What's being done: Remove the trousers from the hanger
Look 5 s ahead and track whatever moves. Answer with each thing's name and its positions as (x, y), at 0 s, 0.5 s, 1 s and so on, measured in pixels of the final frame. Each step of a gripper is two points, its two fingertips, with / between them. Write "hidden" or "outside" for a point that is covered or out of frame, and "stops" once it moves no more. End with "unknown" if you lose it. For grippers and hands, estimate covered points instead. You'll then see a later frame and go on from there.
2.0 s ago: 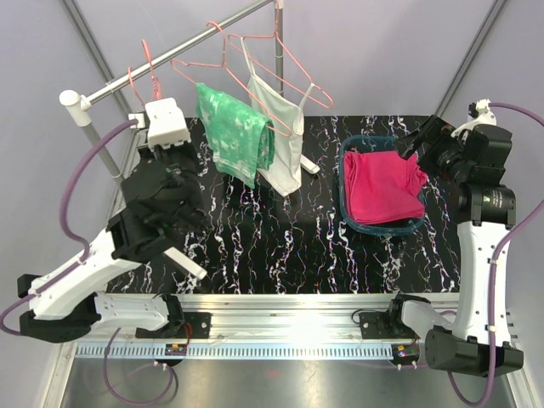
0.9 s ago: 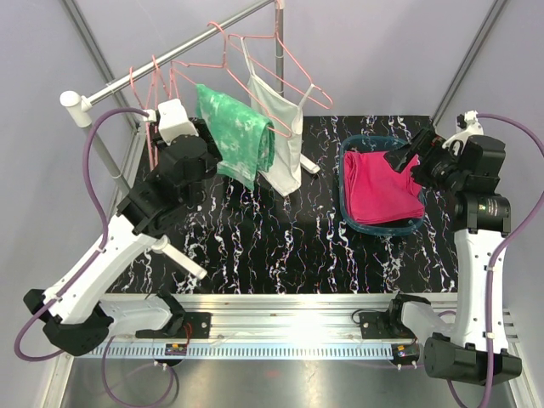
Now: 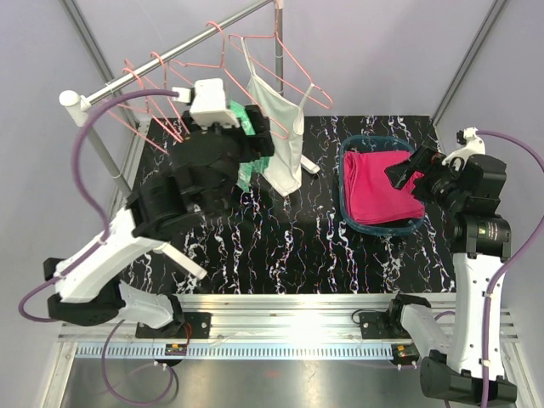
green tie-dye trousers: (234, 136) (234, 134) (231, 136) (256, 149) (238, 132) (266, 140) (263, 158) (271, 172) (261, 179) stops
pink hanger: (227, 87) (227, 87) (226, 87) (243, 95) (236, 84) (256, 85) (258, 104) (253, 118) (249, 123) stops
pink hanger: (182, 119) (176, 113) (173, 111) (184, 117) (182, 120) (181, 122) (177, 124) (177, 123) (177, 122) (172, 124) (177, 124)
robot's left gripper: (229, 121)/(266, 119) (241, 99)/(275, 92) (242, 97)/(263, 92) (245, 99)/(245, 99) (246, 86)/(246, 86) (257, 96)/(257, 96) (269, 112)/(269, 112) (266, 133)/(266, 133) (265, 138)/(265, 138) (260, 139)/(260, 139) (260, 138)/(260, 138)
robot's right gripper: (388, 170)/(414, 180) (386, 177)/(410, 189) (373, 188)/(392, 198) (371, 188)/(390, 198) (371, 188)/(390, 198) (353, 184)/(368, 186) (312, 198)/(329, 178) (272, 210)/(295, 183) (261, 202)/(284, 177) (262, 210)/(283, 183) (264, 214)/(283, 186)

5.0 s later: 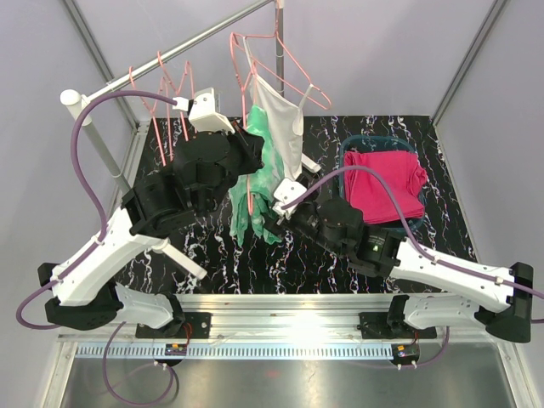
green tie-dye trousers: (258, 178) (259, 178) (258, 180) (261, 182) (276, 177) (309, 137) (373, 140) (413, 154) (433, 181) (412, 184) (392, 186)
pink hanger: (246, 124) (246, 124) (246, 124) (247, 127) (247, 139) (261, 142) (260, 157) (269, 167) (270, 175) (271, 180) (267, 186)
pink hanger: (178, 124) (173, 126) (177, 124) (180, 123) (181, 120) (184, 117) (177, 113) stops
pink hanger: (156, 139) (153, 140) (156, 138) (158, 137) (162, 135) (164, 133) (160, 131) (162, 127) (158, 126) stops
robot's left gripper: (260, 138)/(260, 138) (263, 136)/(263, 136) (263, 137)/(263, 137) (263, 140)/(263, 140) (256, 154)/(256, 154) (252, 170)/(252, 170) (246, 179)/(246, 179) (253, 188)/(253, 188) (251, 198)/(251, 198) (253, 202)/(253, 202) (248, 204)/(248, 204)
robot's right gripper: (263, 213)/(283, 185) (257, 198)/(280, 173) (252, 191)/(276, 165) (265, 174)/(266, 173) (287, 154)/(288, 153) (351, 102)/(353, 101) (420, 79)/(422, 79) (435, 119)/(437, 119) (474, 154)/(476, 154) (435, 159)/(436, 159) (378, 162)/(379, 161)

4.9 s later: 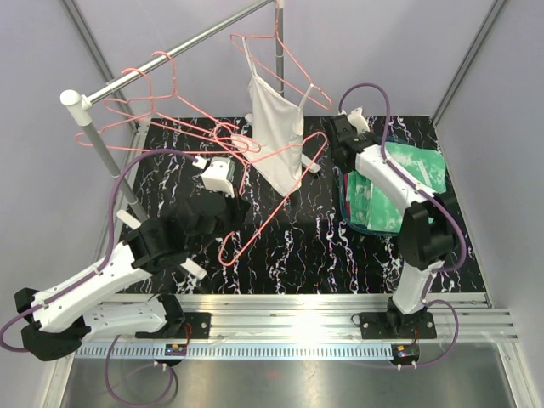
green tie-dye trousers: (394, 186) (384, 185) stops
pink hanger: (267, 185) (267, 186) (266, 186) (265, 187) (260, 187) (252, 181) (237, 153) (225, 126) (225, 112) (227, 105) (219, 104)
pink hanger: (178, 110) (181, 108) (182, 108) (181, 109) (182, 108) (181, 108) (181, 110) (181, 112) (182, 115) (183, 117) (182, 120)
pink hanger: (152, 126) (158, 125) (157, 128) stops
robot's left gripper: (249, 203)/(249, 203) (247, 205)/(247, 205) (247, 205)/(247, 205) (245, 206)/(245, 206) (243, 203)/(243, 203) (235, 202)/(235, 202) (220, 183)/(220, 183) (215, 153)/(215, 153) (211, 127)/(211, 127) (207, 115)/(207, 115) (202, 115)/(202, 115)
robot's right gripper: (387, 159)/(388, 158) (368, 158)/(369, 158) (362, 162)/(371, 163) (382, 139)/(413, 149) (370, 192)/(393, 208) (376, 146)/(402, 159) (362, 162)/(386, 173) (383, 128)/(411, 142) (385, 153)/(415, 166) (382, 157)/(412, 169) (379, 161)/(408, 172)

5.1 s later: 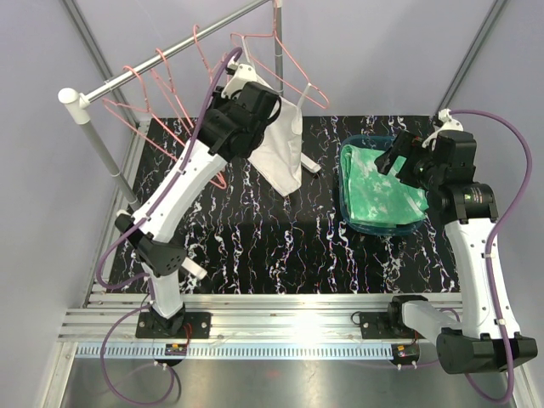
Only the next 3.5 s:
robot's left gripper: (203, 115)/(203, 115) (213, 124)/(243, 126) (209, 114)/(247, 114) (159, 160)/(198, 163) (119, 216)/(158, 214) (123, 232)/(159, 227) (132, 227)/(168, 223) (133, 226)/(169, 221)
robot's right gripper: (378, 161)/(407, 172) (375, 163)/(404, 174) (375, 166)/(404, 174) (394, 194)/(428, 199) (402, 209)/(439, 213) (407, 219)/(445, 223) (410, 222)/(448, 227) (404, 214)/(441, 219)

